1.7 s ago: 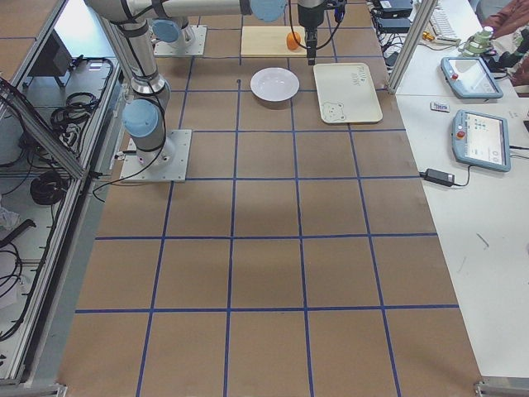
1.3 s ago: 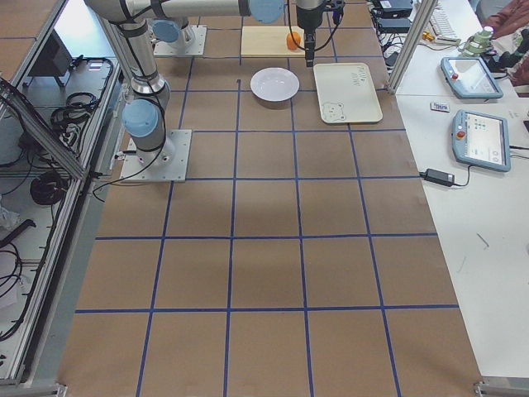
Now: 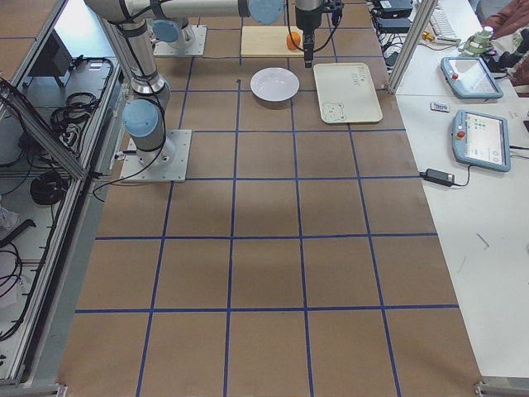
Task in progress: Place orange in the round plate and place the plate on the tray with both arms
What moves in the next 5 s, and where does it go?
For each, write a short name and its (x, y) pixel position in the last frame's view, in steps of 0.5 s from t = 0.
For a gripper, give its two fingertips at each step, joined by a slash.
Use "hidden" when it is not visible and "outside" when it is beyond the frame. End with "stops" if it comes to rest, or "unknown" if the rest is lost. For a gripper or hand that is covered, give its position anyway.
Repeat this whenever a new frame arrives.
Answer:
orange: (293, 41) (293, 41) (293, 41) (293, 41) (293, 41) (293, 41) (293, 41) (293, 41) (293, 41) (290, 47) (284, 56)
left gripper: outside outside outside outside outside outside (296, 42)/(295, 33) (296, 44)/(295, 35) (296, 46)/(295, 37) (292, 52)/(291, 43) (286, 62)/(285, 53)

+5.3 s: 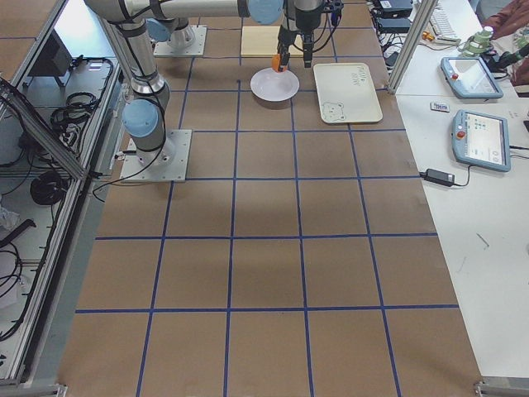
orange: (279, 63) (272, 77) (265, 84) (265, 84) hidden hidden hidden hidden hidden hidden hidden
left gripper: (282, 69)/(281, 60) (276, 82)/(275, 73) (278, 84)/(277, 72) outside outside outside outside outside outside outside outside
right gripper: (308, 67)/(307, 59) (308, 67)/(307, 59) (309, 66)/(308, 58) (313, 76)/(313, 67) (304, 90)/(304, 80) (293, 103)/(292, 94) (288, 103)/(288, 95) (283, 103)/(283, 96) (281, 102)/(281, 96) (287, 98)/(287, 93) (301, 98)/(301, 93)

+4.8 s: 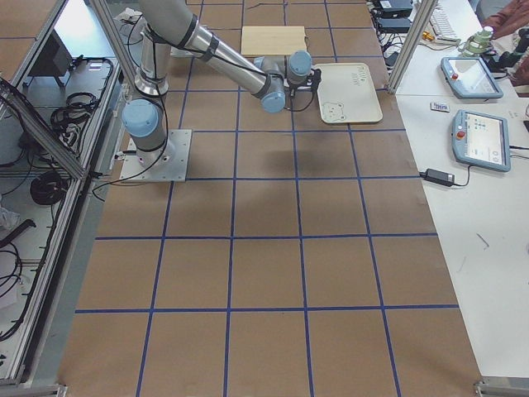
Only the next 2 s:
right gripper: (291, 96)/(291, 91) (312, 101)/(312, 96) (334, 105)/(334, 101) (349, 111)/(349, 105) (354, 118)/(354, 109)

